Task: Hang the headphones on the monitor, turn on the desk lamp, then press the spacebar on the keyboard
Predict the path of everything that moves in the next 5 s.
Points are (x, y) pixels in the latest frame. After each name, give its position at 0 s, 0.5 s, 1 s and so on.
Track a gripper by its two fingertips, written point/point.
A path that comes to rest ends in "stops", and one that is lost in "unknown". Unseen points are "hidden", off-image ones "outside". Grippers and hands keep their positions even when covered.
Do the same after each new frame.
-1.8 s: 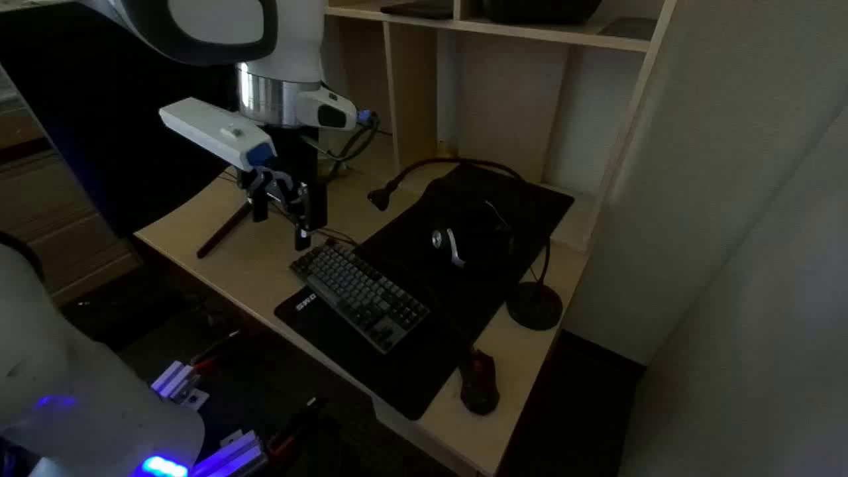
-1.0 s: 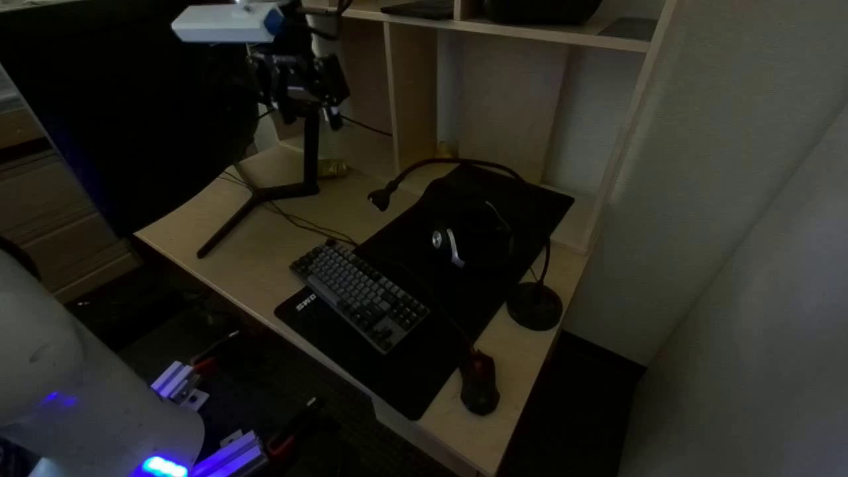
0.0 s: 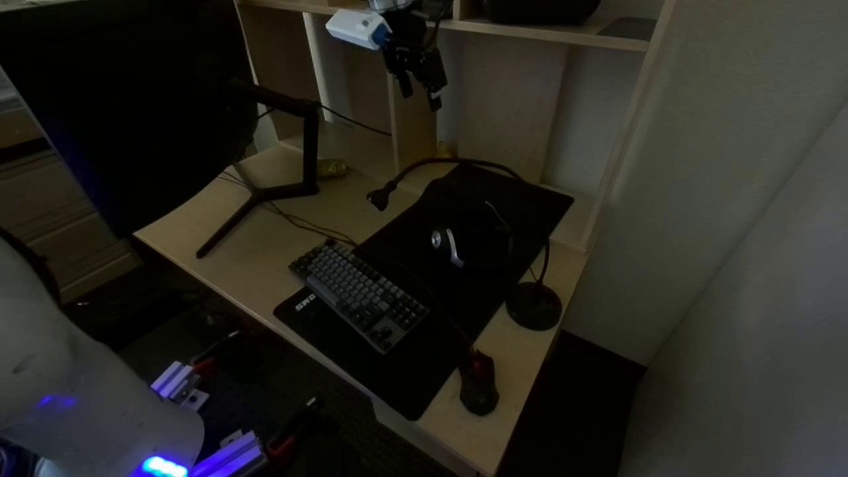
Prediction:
black and silver headphones: (472, 236) (472, 236) (472, 236) (472, 236) (472, 236) (472, 236) (471, 235) (469, 233) (469, 217) (468, 184) (452, 140)
gripper: (437, 107)/(409, 96) (454, 129)/(425, 126) (495, 175)/(468, 172) (505, 191)/(476, 189) (520, 237)/(492, 229) (516, 257)/(491, 246) (513, 271)/(490, 259) (506, 271)/(492, 261) (501, 268)/(496, 264) (505, 202)/(500, 199) (499, 143)/(492, 143)

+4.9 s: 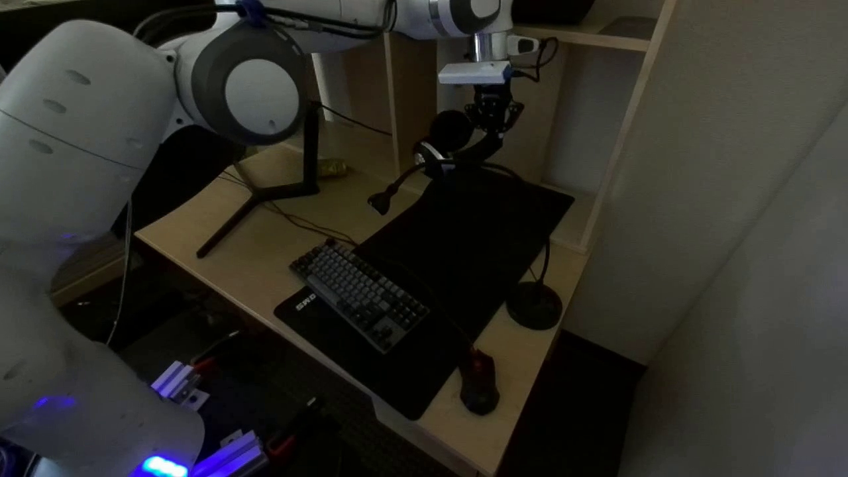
black and silver headphones: (457, 143) (418, 116) (377, 101) (334, 92) (291, 82) (284, 76) (295, 84) (292, 97) (273, 111) (285, 124) (294, 129)
gripper: (499, 149)/(493, 148) (476, 108)/(469, 110) (428, 70)/(420, 71) (403, 71)/(395, 72) (335, 69)/(329, 70) (330, 67)/(324, 68) (335, 68)/(330, 70) (336, 80)/(331, 82) (305, 99)/(300, 101) (301, 96)/(286, 101) (296, 105)/(261, 108)

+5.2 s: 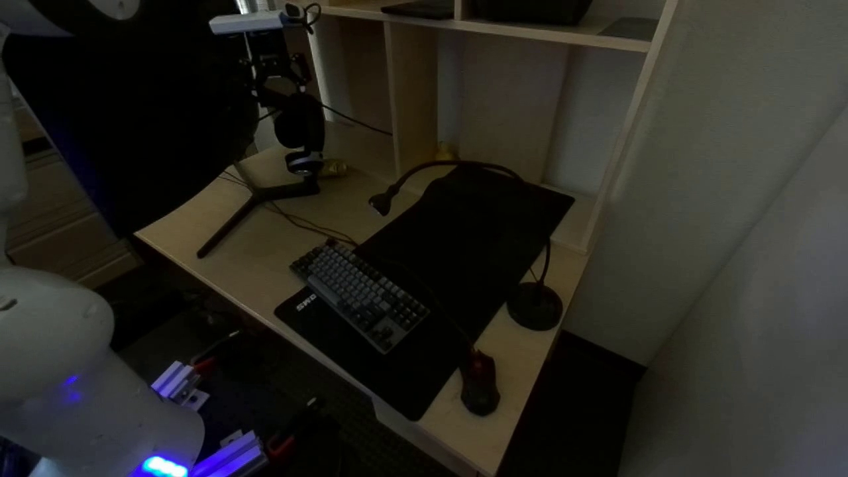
gripper: (302, 104)/(267, 107) (348, 70)/(316, 77) (381, 75)/(349, 74) (400, 97)/(367, 92) (450, 168)/(415, 158) (462, 168)/(426, 162) (488, 158)/(455, 157) (508, 178)/(475, 180) (522, 185)/(489, 188) (517, 204)/(485, 212) (520, 215)/(489, 224)

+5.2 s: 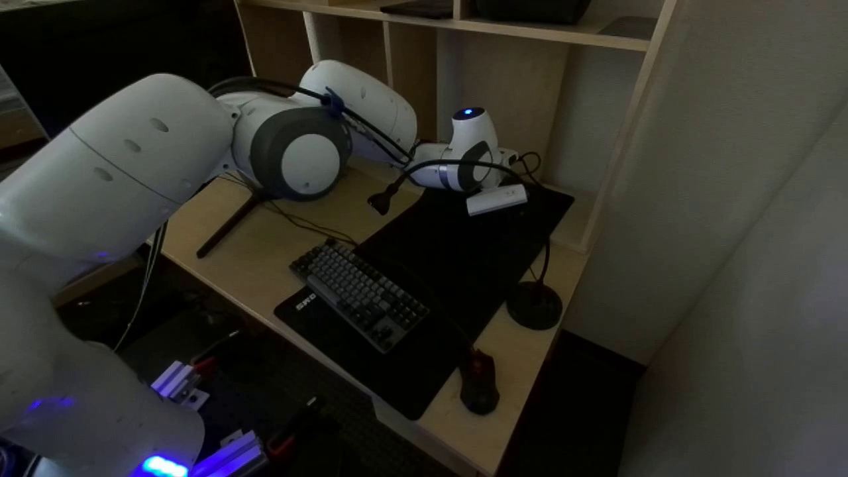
gripper: (518, 220)/(487, 228) (517, 222)/(487, 230) (514, 226)/(495, 231) (506, 230)/(499, 231) (509, 219)/(493, 222) (513, 167)/(480, 173) (491, 133)/(455, 145) (473, 98)/(436, 116) (439, 157)/(405, 172) (372, 186)/(341, 207) (343, 198)/(313, 223)

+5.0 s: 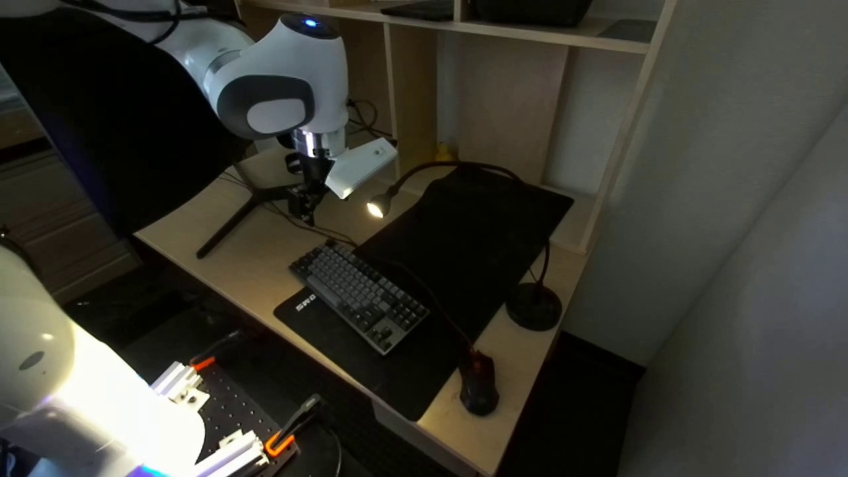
gripper: (343, 198)/(313, 223) (291, 209)/(263, 232) (271, 228)/(243, 249) (274, 230)/(239, 247) (279, 231)/(241, 246) (280, 244)/(235, 252) (275, 248)/(227, 254) (272, 248)/(223, 253) (272, 249)/(224, 253) (299, 277)/(254, 286) (300, 276)/(255, 283)

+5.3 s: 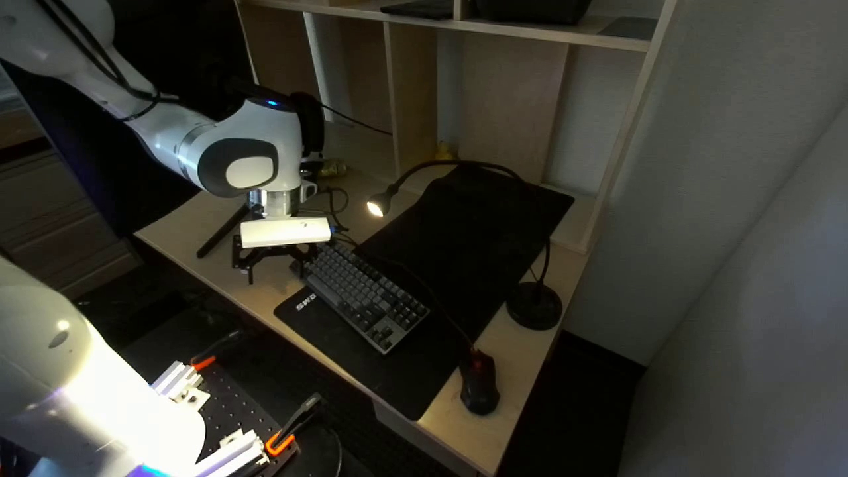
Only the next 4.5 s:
gripper: (300, 274)/(255, 281) (300, 275)/(255, 280) (299, 274)/(254, 279) (301, 274)/(256, 279) (314, 287)/(273, 294) (315, 283)/(273, 290) (314, 285)/(272, 290) (319, 278)/(278, 285) (323, 273)/(283, 281) (315, 270)/(270, 273)

